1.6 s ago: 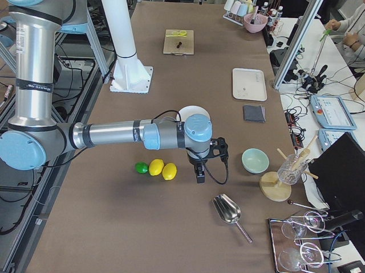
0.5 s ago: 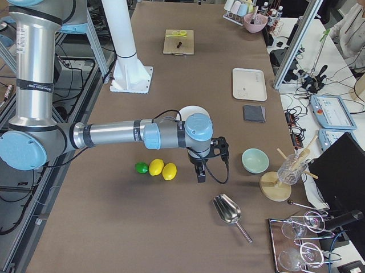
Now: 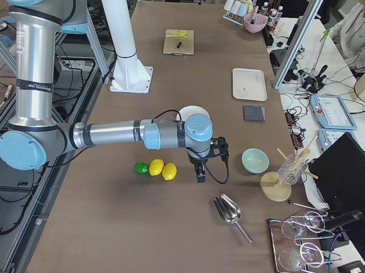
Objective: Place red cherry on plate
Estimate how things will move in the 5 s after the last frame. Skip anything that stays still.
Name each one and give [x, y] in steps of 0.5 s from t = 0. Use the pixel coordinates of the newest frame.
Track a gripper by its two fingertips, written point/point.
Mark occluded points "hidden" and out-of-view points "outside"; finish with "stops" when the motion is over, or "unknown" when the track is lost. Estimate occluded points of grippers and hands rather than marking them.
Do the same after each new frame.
robot's left gripper: [202, 2]/[198, 5] [202, 3]/[198, 6] [203, 3]/[198, 6] [203, 3]/[199, 6] [204, 3]/[199, 6] [204, 4]/[199, 7] [205, 4]/[200, 7] [203, 10]/[200, 13] [200, 18]/[196, 21] [195, 28]/[191, 31] [189, 34]/[186, 36]
robot's right gripper: [196, 158]/[199, 177] [196, 158]/[200, 177] [197, 157]/[200, 176] [197, 156]/[201, 176] [198, 156]/[201, 175] [199, 156]/[204, 175] [204, 149]/[210, 166] [203, 132]/[208, 147] [196, 125]/[199, 139] [192, 125]/[194, 138] [192, 127]/[193, 134]

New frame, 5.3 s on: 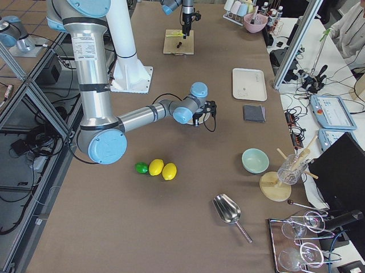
white round plate: [193, 113] [190, 101] [187, 90] [185, 82] stops
dark red cherry: [179, 45] [179, 45] [179, 45] [179, 45] [180, 44] [179, 54] [178, 64] [177, 73] [177, 77] stops
robot's left gripper: [187, 36]/[184, 39] [182, 40]/[180, 43] [180, 43]/[178, 45] [179, 44]/[178, 45] [181, 47]/[181, 47] [183, 56]/[183, 56] [178, 68]/[177, 69] [178, 75]/[177, 75] [183, 70]/[181, 73] [199, 51]/[196, 55] [204, 27]/[199, 31]
robot's right gripper: [194, 125]/[194, 125] [194, 106]/[194, 106] [188, 94]/[188, 94] [183, 89]/[183, 90] [184, 84]/[184, 87] [193, 83]/[191, 95] [197, 101]/[195, 115] [195, 113]/[194, 128] [198, 117]/[197, 131] [203, 130]/[203, 146] [207, 149]/[209, 166]

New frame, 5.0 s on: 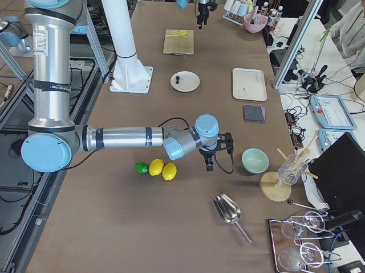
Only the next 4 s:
robot's left gripper: [204, 25]/[199, 29] [202, 12]/[197, 17] [201, 9]/[196, 14] stops
robot's right gripper: [207, 150]/[209, 167] [207, 161]/[210, 179] stops

